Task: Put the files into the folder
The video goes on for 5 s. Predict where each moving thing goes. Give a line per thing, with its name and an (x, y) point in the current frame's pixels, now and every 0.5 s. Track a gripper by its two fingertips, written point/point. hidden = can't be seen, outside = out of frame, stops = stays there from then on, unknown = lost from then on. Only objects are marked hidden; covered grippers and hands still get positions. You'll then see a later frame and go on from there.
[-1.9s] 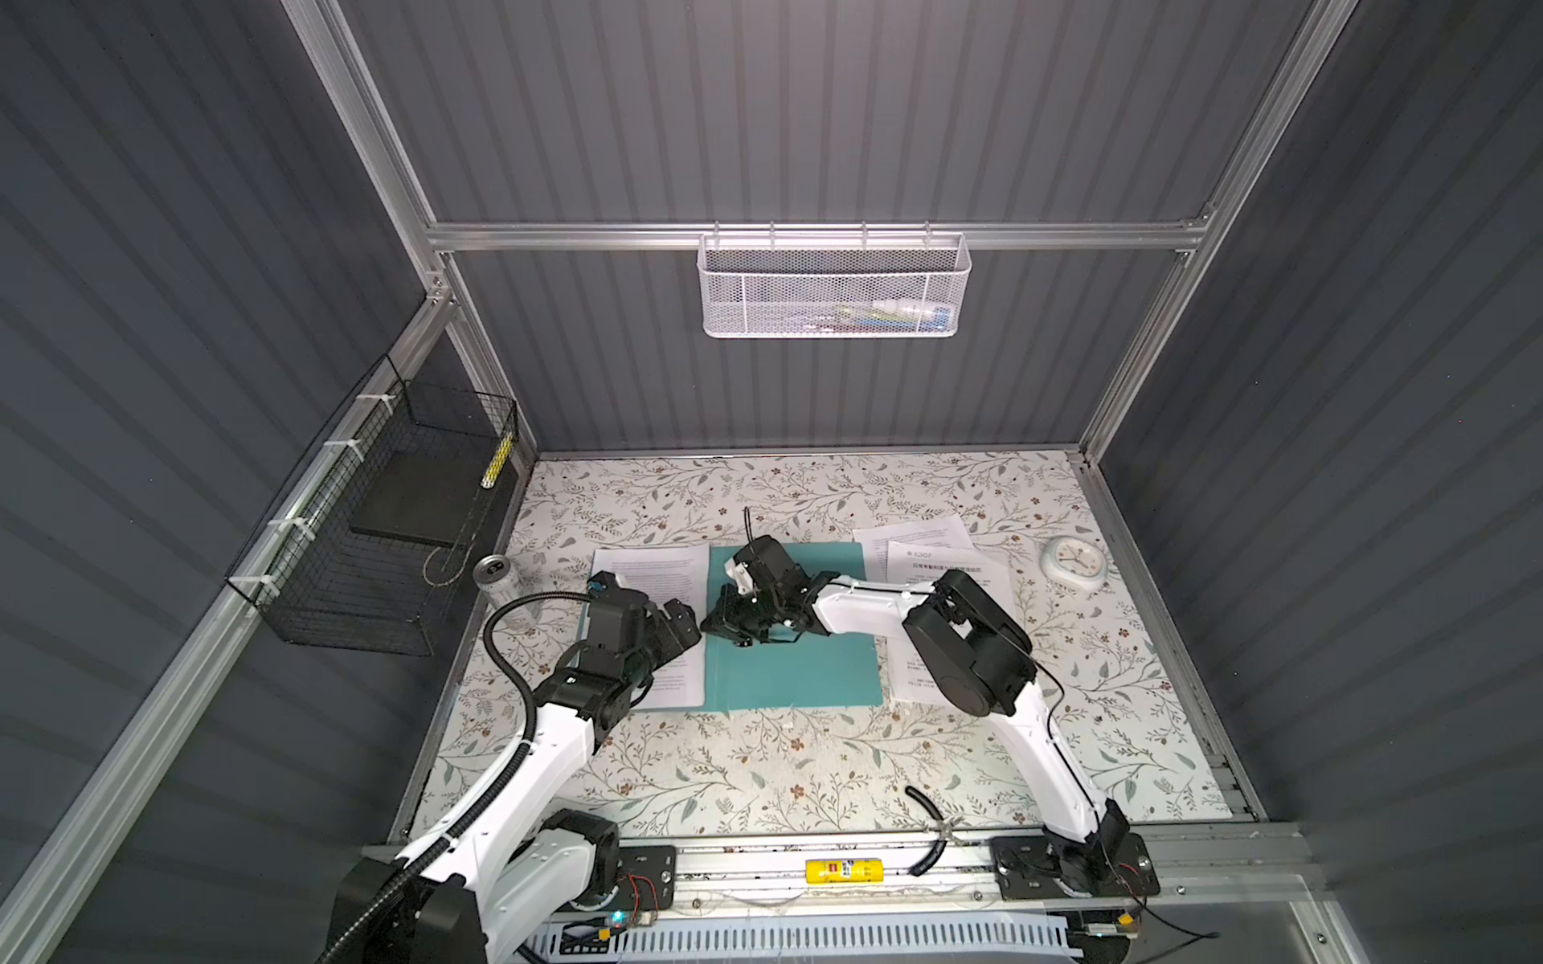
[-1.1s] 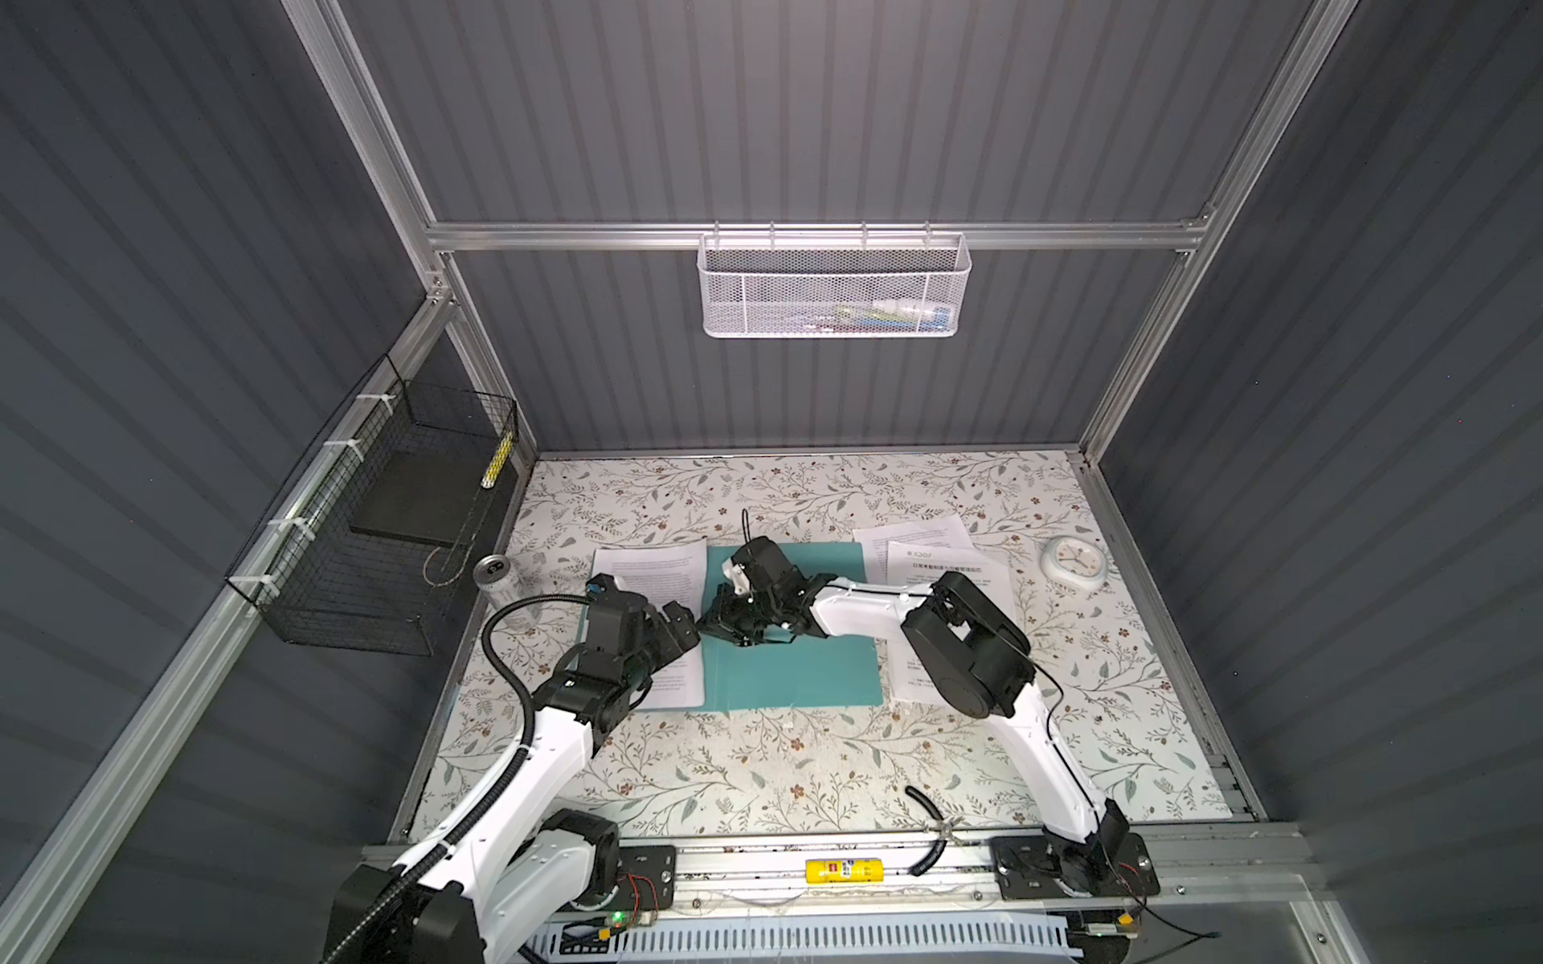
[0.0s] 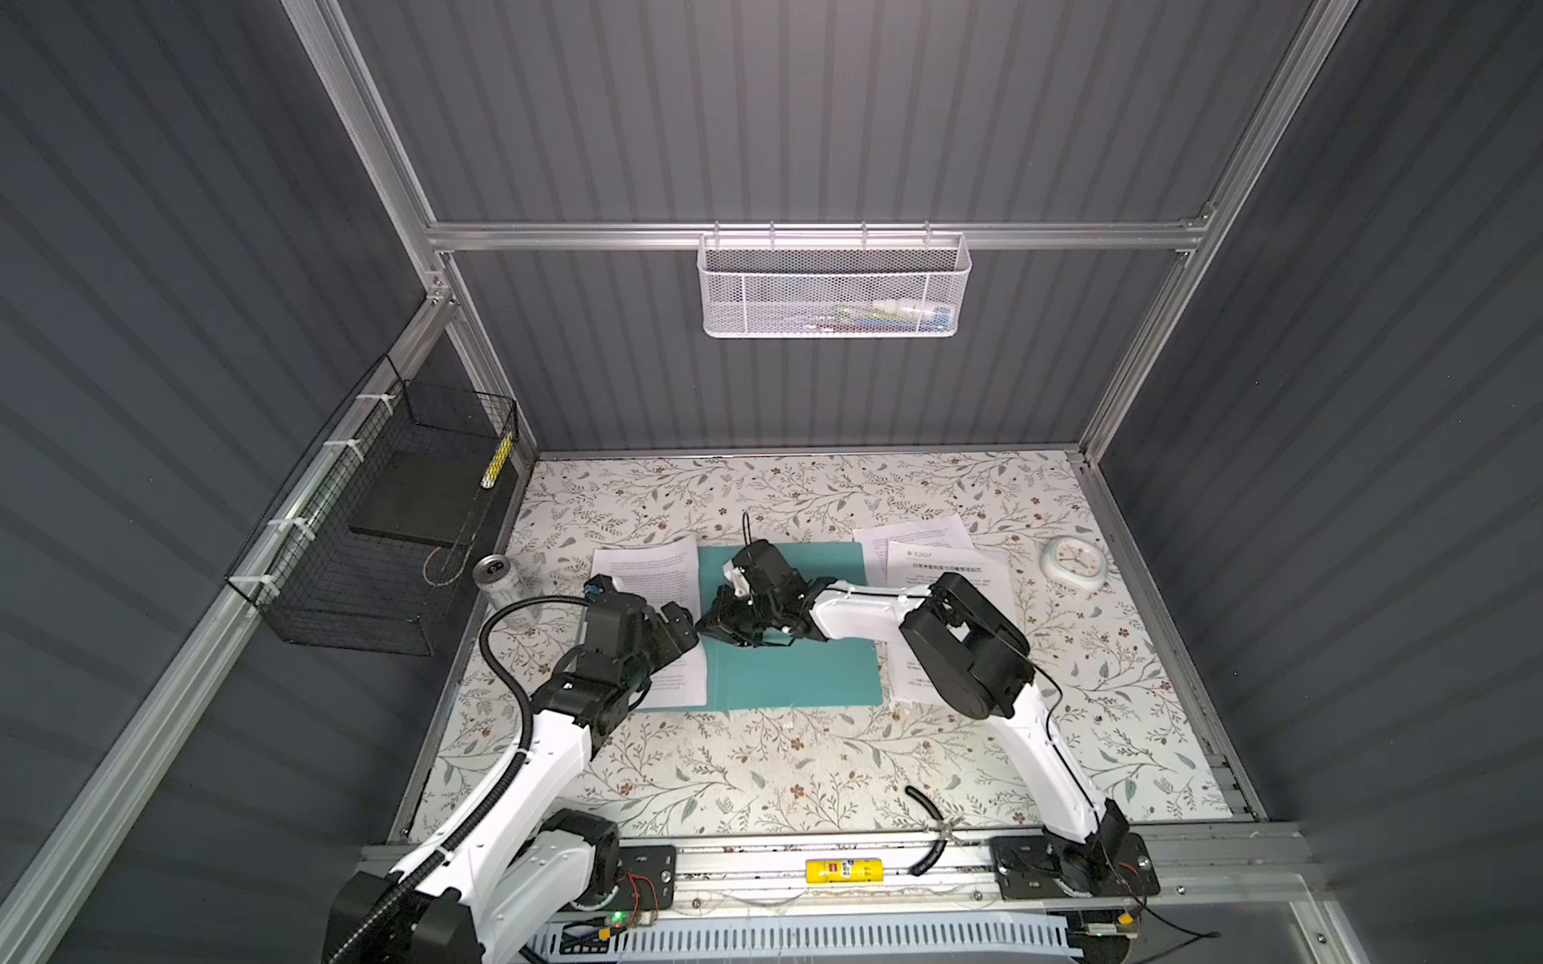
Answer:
left gripper: (699, 636)/(690, 615) (699, 639)/(690, 617) (701, 640)/(692, 619) (698, 654)/(690, 634) (695, 668)/(688, 650) stops
right gripper: (697, 624)/(704, 634) (697, 627)/(704, 636) (708, 608)/(720, 620) (717, 616)/(728, 628) (727, 624)/(737, 637) (735, 631)/(745, 643) (733, 632)/(743, 644) (733, 634)/(743, 646) (736, 633)/(743, 645) (741, 629)/(749, 640) (745, 619)/(752, 628)

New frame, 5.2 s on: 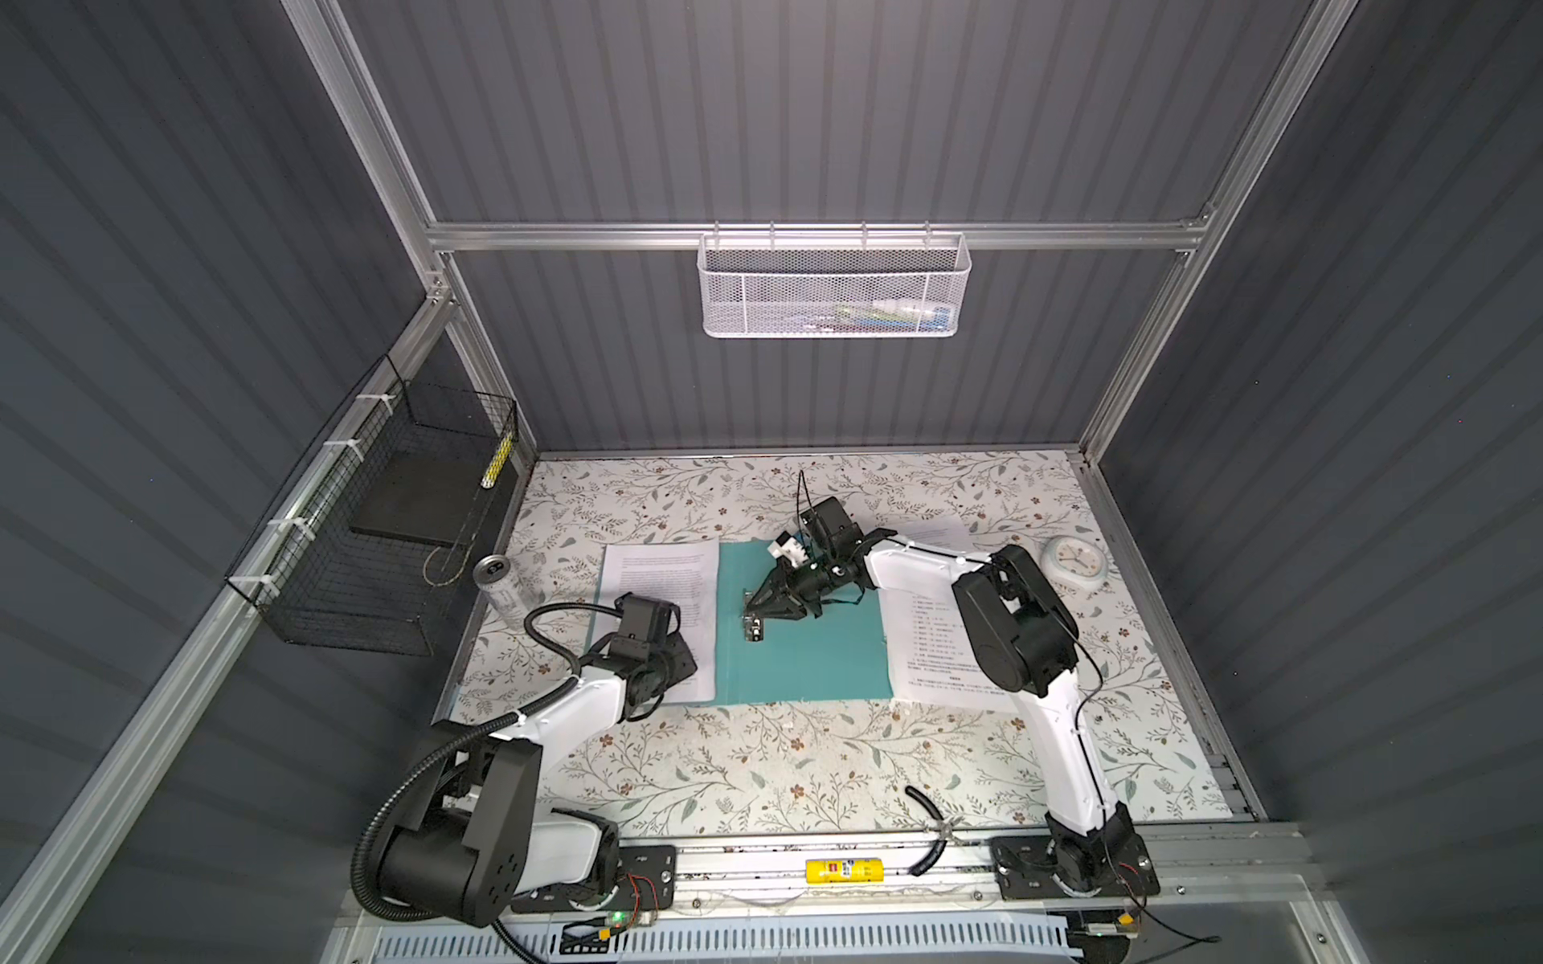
left gripper: (697, 672)/(692, 656) (697, 672)/(692, 656) (697, 672)/(692, 656) (697, 672)/(692, 656) (743, 612)/(735, 581) (803, 588)/(801, 555) (851, 588)/(851, 557) (878, 598)/(878, 571) (893, 600)/(891, 577) (900, 602)/(898, 582) (904, 605)/(902, 588)
right gripper: (745, 607)/(752, 617) (759, 615)/(767, 624) (730, 605)/(738, 615) (771, 540)/(781, 549) (936, 538)/(953, 557) (1012, 574)/(1036, 601) (1027, 586)/(1051, 617) (1017, 600)/(1039, 629) (1008, 602)/(1026, 629) (1002, 597)/(1020, 625) (993, 591)/(1010, 617)

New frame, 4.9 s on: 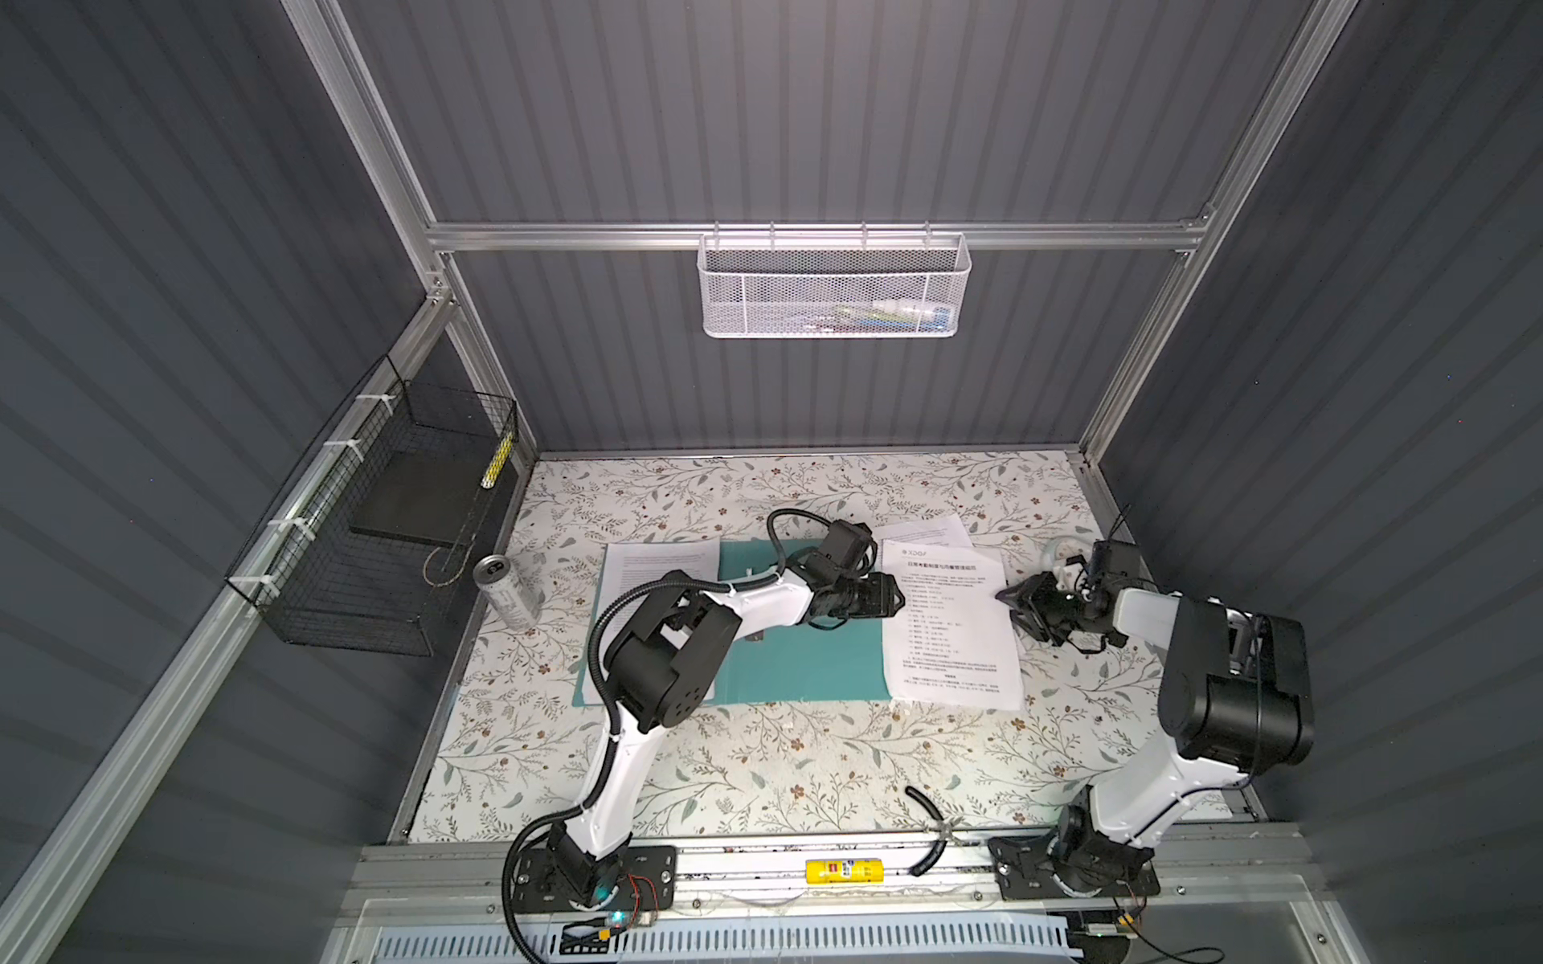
white document with bold heading: (950, 624) (948, 619) (948, 619) (922, 592) (889, 559) (837, 590) (820, 610) stops
left gripper: (904, 605)/(902, 588) (904, 605)/(902, 588) (904, 605)/(902, 588) (855, 597)/(853, 574) (793, 588)/(791, 556) (779, 593)/(775, 559) (777, 601)/(772, 569) stops
right gripper: (996, 593)/(1013, 619) (988, 592)/(1004, 612) (988, 599)/(997, 608) (949, 564)/(955, 572) (900, 520)/(905, 527) (868, 556)/(873, 563) (861, 580)/(865, 587) (857, 588)/(862, 595) (850, 587)/(854, 594) stops

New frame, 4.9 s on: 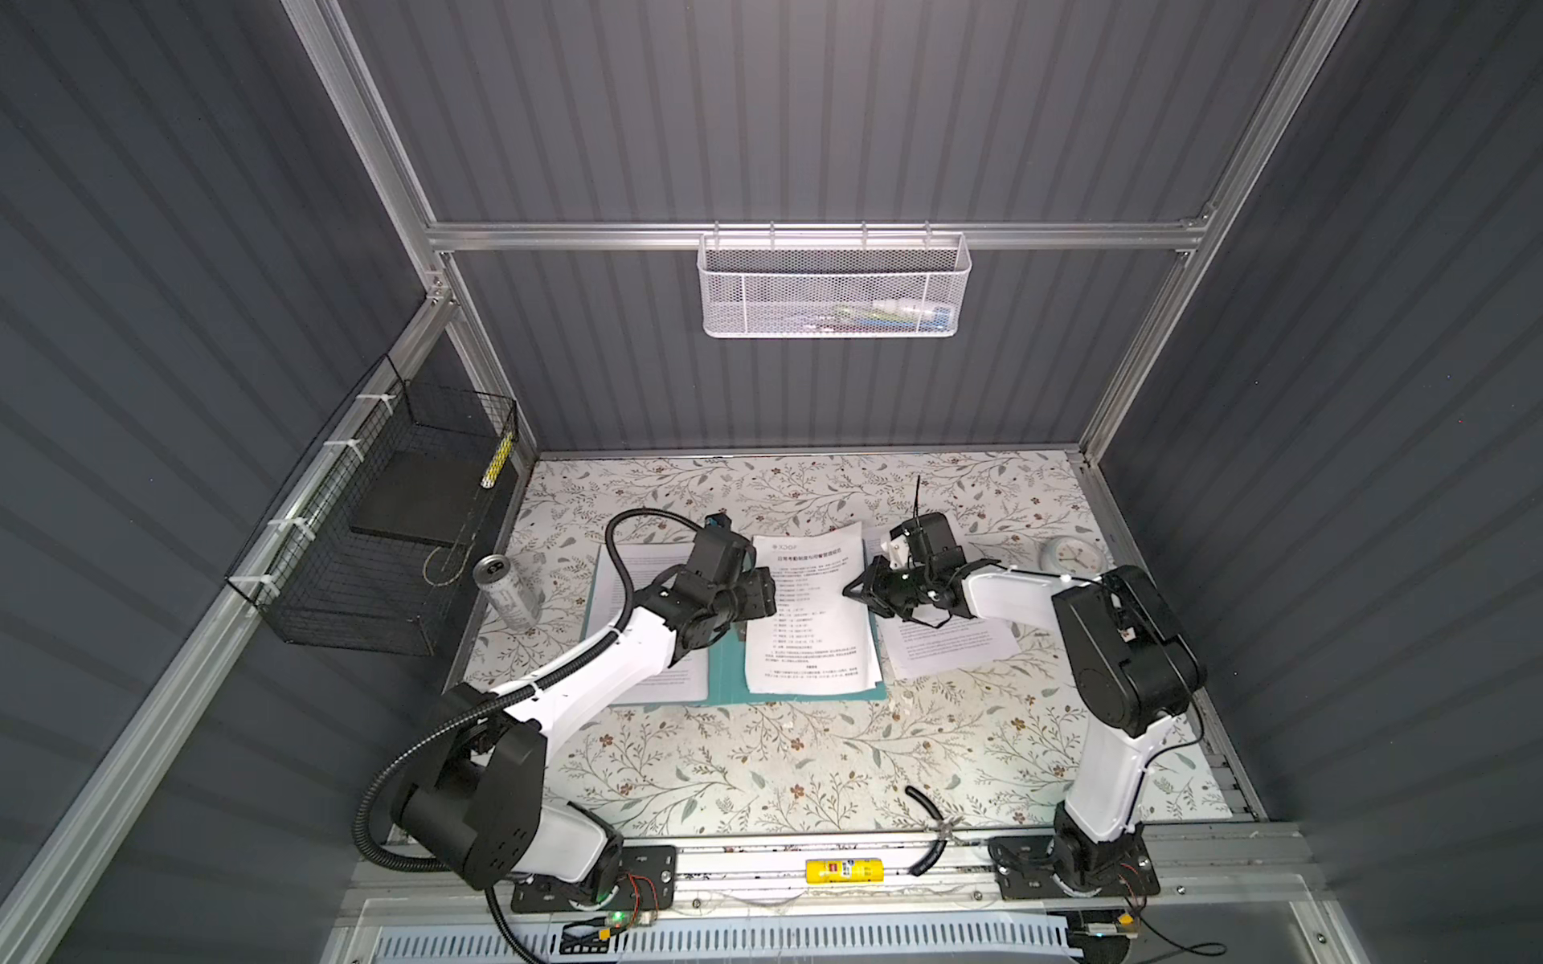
white document with bold heading: (808, 612) (813, 586) (785, 584) (790, 596) (813, 612) stops
left gripper: (776, 610)/(771, 576) (776, 607)/(771, 574) (773, 607)/(768, 574) (771, 607)/(767, 574) (771, 610)/(767, 576) (774, 612)/(769, 578) (774, 615)/(769, 581) (774, 615)/(769, 581) (774, 615)/(769, 581) (778, 613)/(773, 579) (825, 599)/(822, 568)
right gripper: (841, 588)/(846, 595) (839, 552)/(844, 559) (810, 548)/(815, 556) (824, 572)/(829, 579) (853, 595)/(858, 602) (853, 598)/(858, 605) (841, 588)/(846, 595) (841, 590)/(846, 598) (836, 589)/(846, 599) (880, 565)/(896, 581) (951, 568)/(971, 590)

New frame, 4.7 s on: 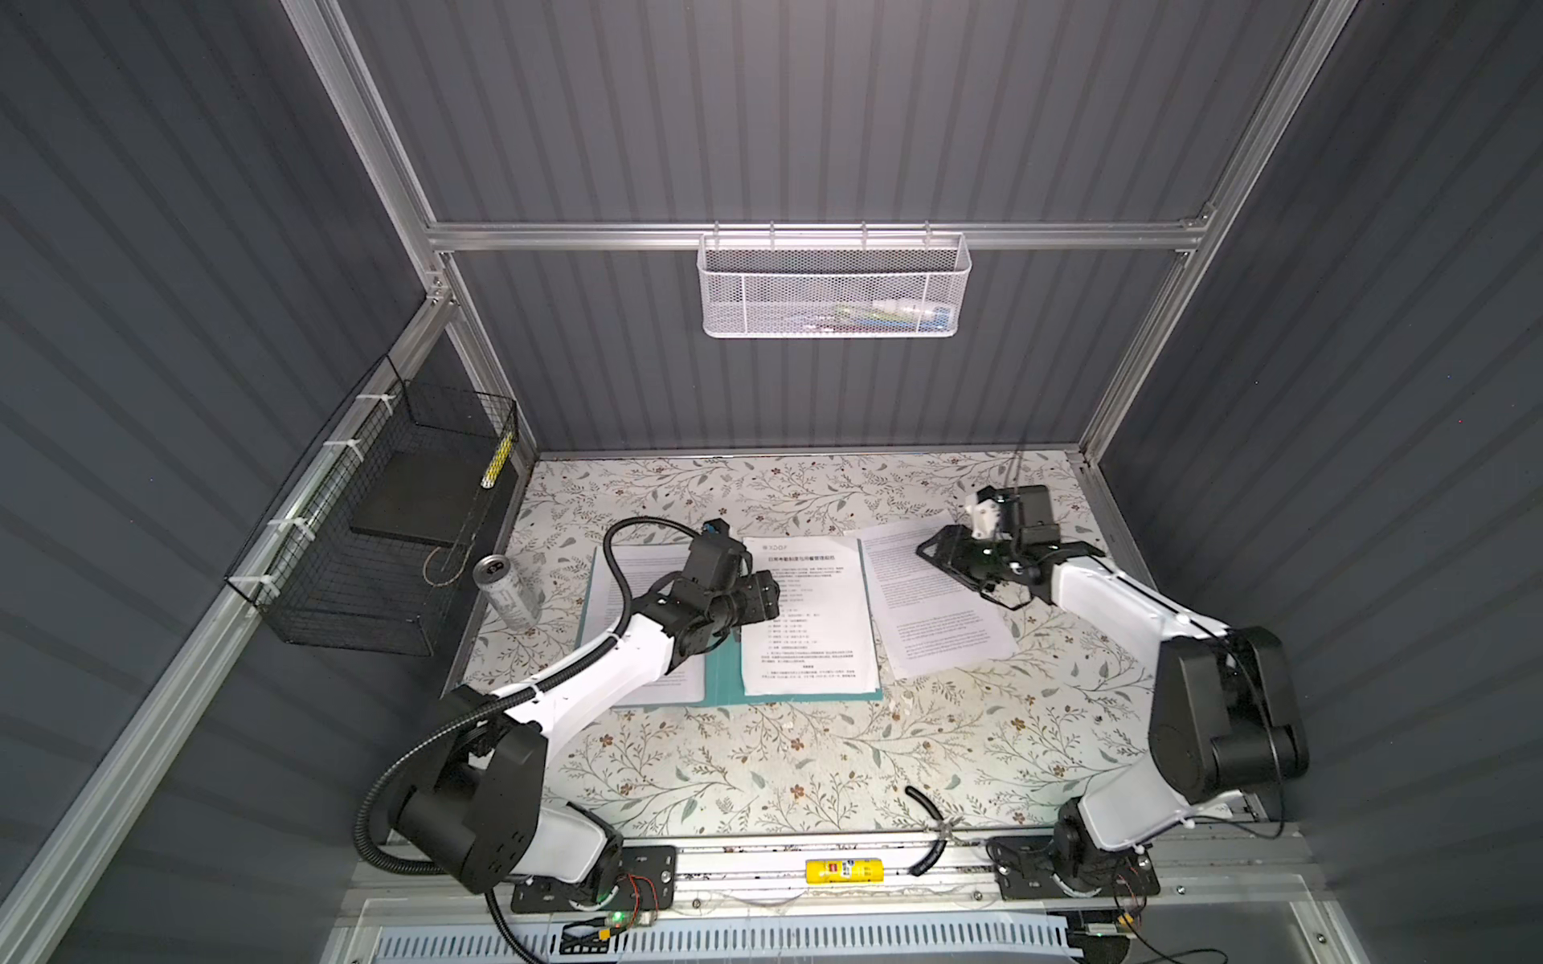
printed text sheet: (933, 593) (933, 593) (933, 593) (928, 593) (926, 593) (926, 593) (926, 593) (929, 590) (943, 580) (916, 560) (884, 539)
left gripper: (781, 612)/(776, 578) (865, 587)/(863, 558) (916, 576)/(916, 552) (926, 582)/(922, 560) (931, 587)/(927, 566) (931, 588)/(929, 569) (935, 590)/(930, 571) (939, 586)/(934, 567) (942, 571)/(937, 549) (887, 574)/(882, 551) (823, 581)/(818, 556)
right gripper: (916, 547)/(935, 566) (981, 586)/(1002, 610) (1010, 615)/(1029, 641) (991, 607)/(1014, 635) (979, 603)/(1004, 630) (976, 605)/(998, 624) (976, 605)/(988, 614) (977, 601)/(984, 608) (989, 587)/(997, 595) (956, 562)/(963, 569) (916, 535)/(922, 542)

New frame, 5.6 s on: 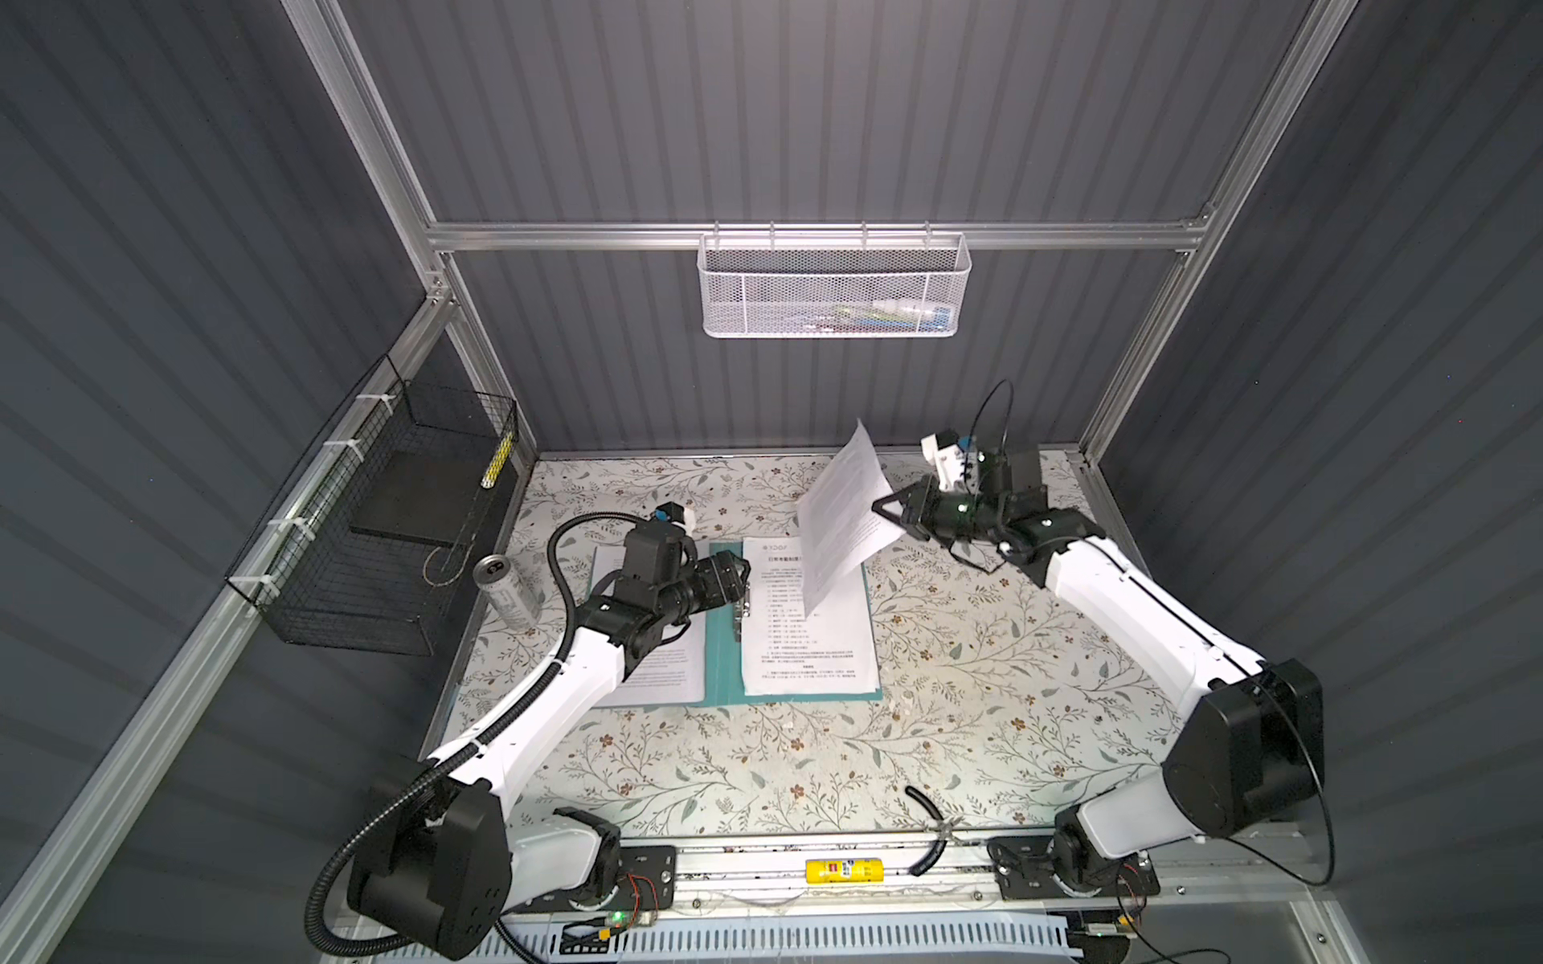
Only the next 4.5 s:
printed text sheet: (846, 516) (839, 580) (822, 605) (805, 612) stops
right gripper: (870, 504)/(875, 511) (872, 578)/(879, 585) (860, 614)/(867, 621) (845, 632)/(852, 640) (840, 625)/(854, 641) (839, 615)/(857, 638) (846, 617)/(862, 638) (856, 611)/(868, 632) (849, 594)/(859, 614) (842, 590)/(852, 610)

